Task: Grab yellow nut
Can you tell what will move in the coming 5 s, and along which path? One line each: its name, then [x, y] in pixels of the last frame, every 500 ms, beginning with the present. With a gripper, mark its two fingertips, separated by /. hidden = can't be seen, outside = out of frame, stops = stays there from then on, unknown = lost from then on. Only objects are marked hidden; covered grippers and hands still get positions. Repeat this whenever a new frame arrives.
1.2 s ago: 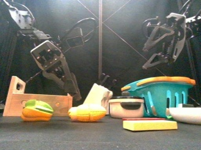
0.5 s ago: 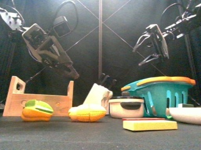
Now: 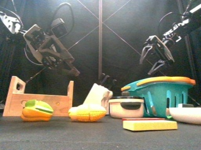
teal basket with orange handles: [159, 96] [159, 96] [159, 96] [159, 96] [161, 96] [162, 96] stops
robot's left gripper: [81, 70]/[74, 58] [81, 76]/[74, 65] [80, 78]/[74, 67] [79, 80]/[73, 70] [79, 81]/[72, 71] [77, 83]/[70, 74] [77, 84]/[70, 74] [76, 85]/[69, 75] stops
robot's right gripper: [142, 62]/[151, 73] [148, 76]/[159, 83] [156, 83]/[167, 88] [163, 96]/[173, 98] [168, 103]/[177, 104] [168, 107]/[177, 107] [171, 110]/[180, 108] [177, 113]/[185, 111] [175, 114]/[183, 112] [175, 115]/[181, 113] [175, 112]/[181, 110]

